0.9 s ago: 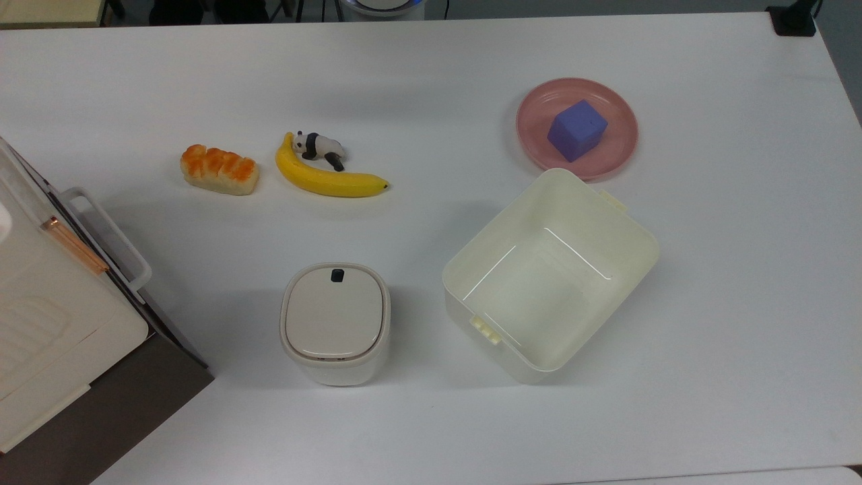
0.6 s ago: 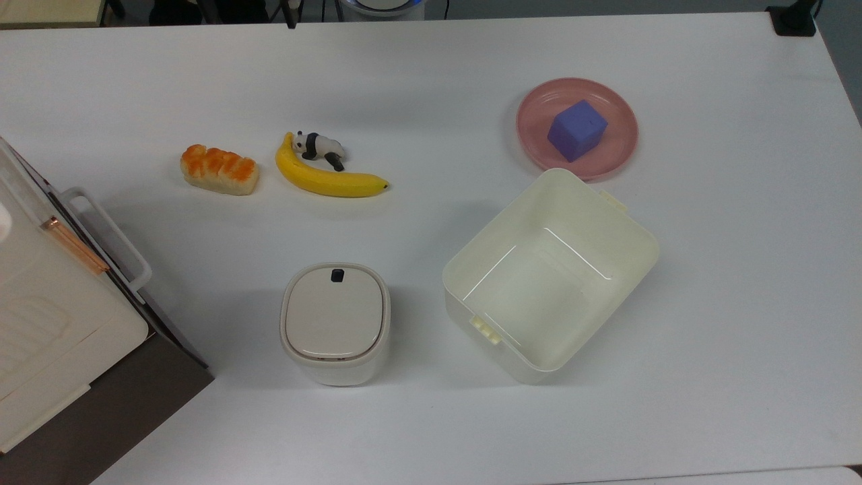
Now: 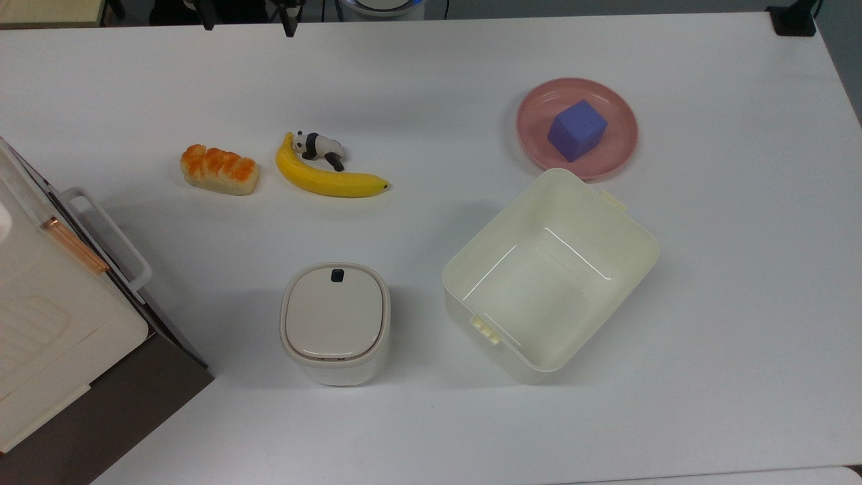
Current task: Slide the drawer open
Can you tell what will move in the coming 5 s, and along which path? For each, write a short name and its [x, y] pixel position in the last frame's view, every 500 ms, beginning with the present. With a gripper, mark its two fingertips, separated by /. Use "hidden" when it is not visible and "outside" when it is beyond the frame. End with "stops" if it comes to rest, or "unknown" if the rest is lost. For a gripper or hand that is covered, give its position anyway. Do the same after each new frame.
wooden drawer with white handle: [46, 283] [46, 283] [46, 283] [46, 283] [46, 283] [46, 283] [46, 283] [46, 283] [53, 278] [64, 271] [89, 255]
gripper: [213, 26]/[286, 32] [214, 27]/[287, 32] [214, 33]/[287, 38] [150, 76]/[224, 68] [102, 129]/[180, 118] [76, 181]/[153, 172] [76, 197]/[150, 188] [77, 200]/[150, 191] [99, 208]/[171, 201] [115, 211]/[187, 205] [144, 200]/[213, 193]

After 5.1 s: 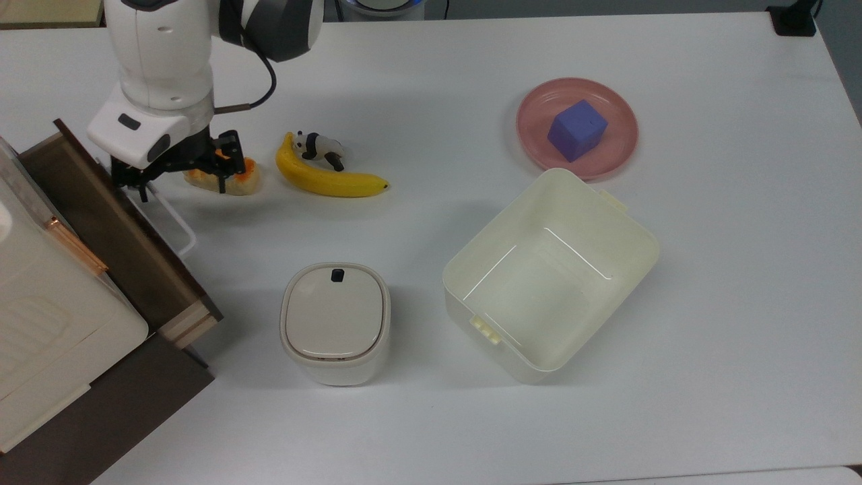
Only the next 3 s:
wooden drawer with white handle: [93, 252] [109, 242] [126, 231] stops
gripper: [149, 197]/[219, 189] [166, 190]/[234, 180] [185, 178]/[251, 166] [181, 172]/[250, 164] [150, 132]/[223, 133] [173, 60]/[241, 74] [207, 7]/[277, 17]

